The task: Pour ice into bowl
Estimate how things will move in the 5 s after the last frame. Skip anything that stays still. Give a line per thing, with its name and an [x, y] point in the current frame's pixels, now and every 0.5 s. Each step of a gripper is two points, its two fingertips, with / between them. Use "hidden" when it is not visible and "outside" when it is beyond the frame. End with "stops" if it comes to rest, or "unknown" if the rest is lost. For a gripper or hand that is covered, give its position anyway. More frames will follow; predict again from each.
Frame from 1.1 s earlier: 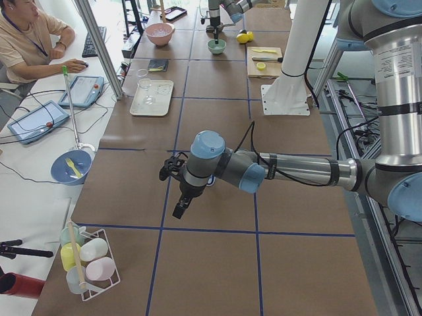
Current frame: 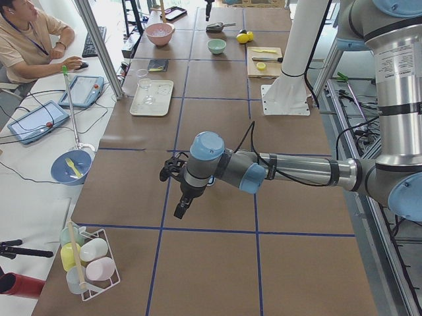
robot's left gripper: [179, 216]/[191, 197] [184, 227]/[195, 204] [199, 219]/[201, 195] [201, 213]/[205, 191] [192, 214]/[197, 191] [187, 216]/[193, 193] [186, 216]/[191, 193] [187, 220]/[192, 197] stops
robot's right gripper: [209, 22]/[210, 19] [206, 2]/outside outside outside [211, 7]/[208, 3] [208, 4]/outside stops

